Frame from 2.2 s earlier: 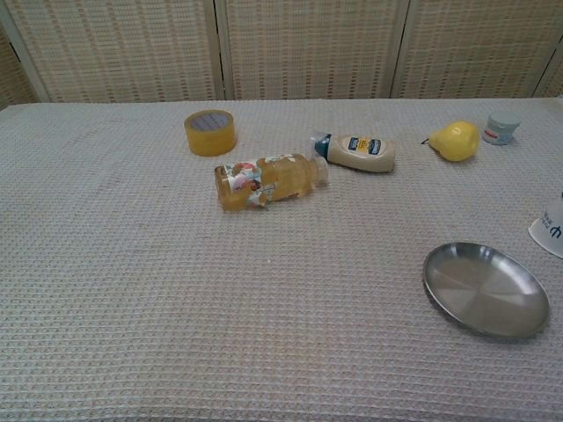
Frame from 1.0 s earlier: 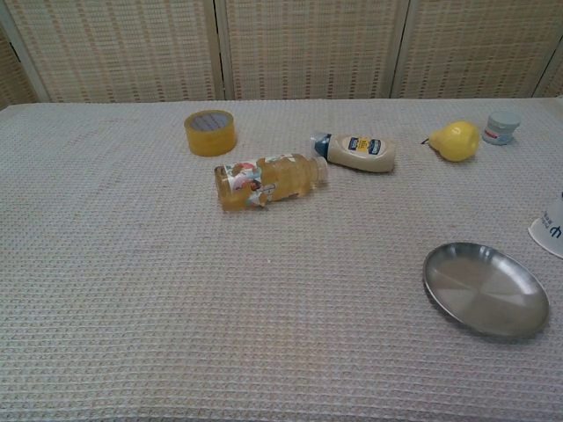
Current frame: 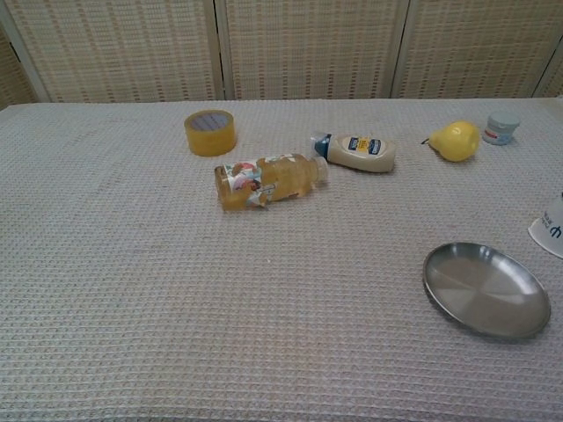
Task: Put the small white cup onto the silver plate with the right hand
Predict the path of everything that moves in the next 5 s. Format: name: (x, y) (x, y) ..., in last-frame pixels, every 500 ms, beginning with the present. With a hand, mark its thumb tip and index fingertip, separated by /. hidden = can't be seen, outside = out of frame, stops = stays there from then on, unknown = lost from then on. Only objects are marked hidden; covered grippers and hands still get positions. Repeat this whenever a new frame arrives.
white die: hidden hidden hidden hidden hidden hidden hidden hidden (515, 283) (508, 302) (509, 303)
right robot hand: outside outside outside outside outside outside outside (545, 286)/(540, 266) (516, 281)/(494, 250) (520, 255)/(483, 210) (550, 211)/(523, 167)

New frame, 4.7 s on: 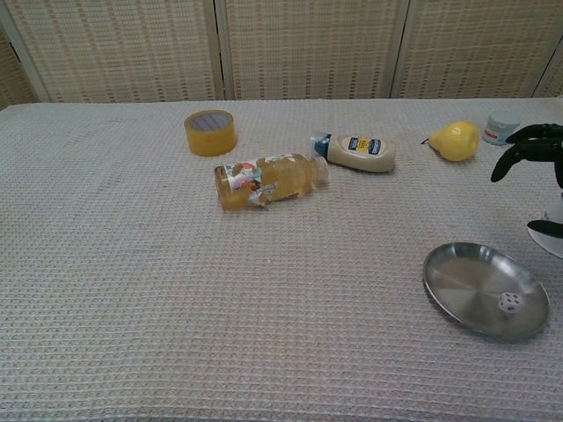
white paper cup: (558, 226) (558, 226) (558, 226) (558, 226) (558, 226) (558, 226) (558, 226) (553, 217) (528, 213) (507, 261) (495, 265)
right robot hand: (530, 224)/(494, 179) (561, 202)/(543, 159) (561, 217)/(539, 177) (561, 224)/(560, 177) (561, 225)/(555, 190) outside (561, 222)/(561, 184) outside (554, 213)/(524, 168) (534, 261)/(498, 218) (518, 268)/(483, 228)

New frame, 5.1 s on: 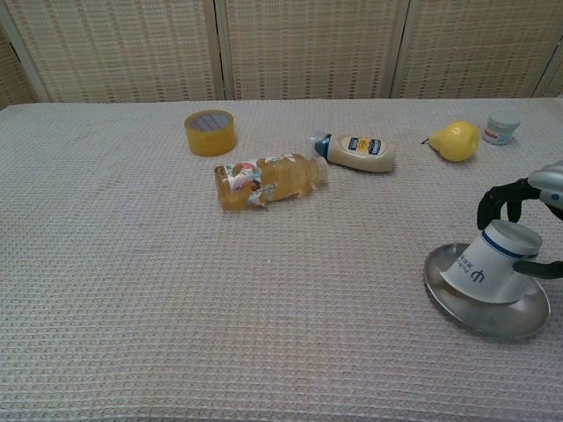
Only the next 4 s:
white paper cup: (493, 263) (478, 257) (473, 264) (479, 253) (470, 255) (473, 268) (468, 260) (474, 240) (514, 210)
silver plate: (486, 289) (484, 287) (482, 289) (483, 289) (479, 284) (477, 298) (477, 289) (474, 288) (473, 288)
right robot hand: (515, 266)/(481, 228) (499, 264)/(465, 225) (490, 276)/(457, 237) (489, 269)/(460, 232) (476, 274)/(448, 237) (481, 288)/(449, 250) (476, 280)/(446, 241) (480, 260)/(452, 221) (524, 228)/(499, 189)

